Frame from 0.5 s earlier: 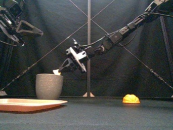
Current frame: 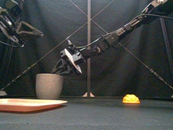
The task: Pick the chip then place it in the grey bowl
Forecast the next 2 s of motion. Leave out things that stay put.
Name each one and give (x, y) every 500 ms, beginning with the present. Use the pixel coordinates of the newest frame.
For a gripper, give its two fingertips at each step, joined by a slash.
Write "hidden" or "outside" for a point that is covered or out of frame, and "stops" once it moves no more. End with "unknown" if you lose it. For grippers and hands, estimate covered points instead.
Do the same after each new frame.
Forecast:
left gripper: (43, 34)/(42, 36) (42, 37)/(41, 38) (44, 37)/(43, 39) (45, 38)/(44, 39) (45, 38)/(44, 40)
right gripper: (52, 72)/(54, 74) (71, 51)/(72, 54) (97, 42)/(97, 46) (105, 35)/(104, 40) (113, 28)/(110, 34)

